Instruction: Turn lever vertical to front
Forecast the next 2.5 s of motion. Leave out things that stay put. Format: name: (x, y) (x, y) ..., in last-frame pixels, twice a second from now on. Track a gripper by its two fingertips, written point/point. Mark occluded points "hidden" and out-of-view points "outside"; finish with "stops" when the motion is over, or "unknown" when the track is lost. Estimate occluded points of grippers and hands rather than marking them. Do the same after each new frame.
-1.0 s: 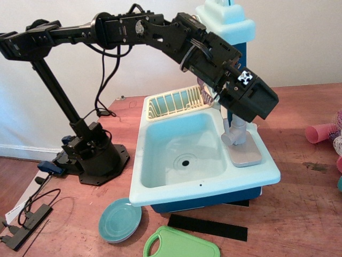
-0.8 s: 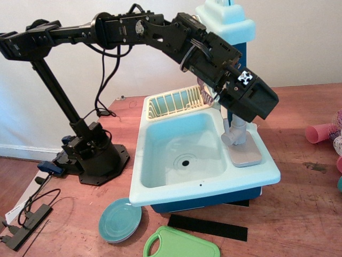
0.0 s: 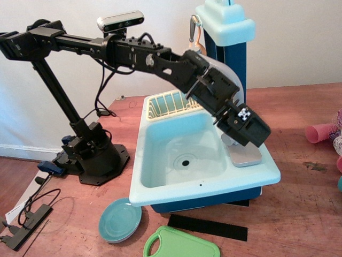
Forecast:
black robot gripper: (265, 139)/(250, 139) (252, 131)/(241, 132) (275, 117)/(256, 123) (262, 119)/(247, 125) (250, 122)/(237, 128) (238, 125)/(227, 131)

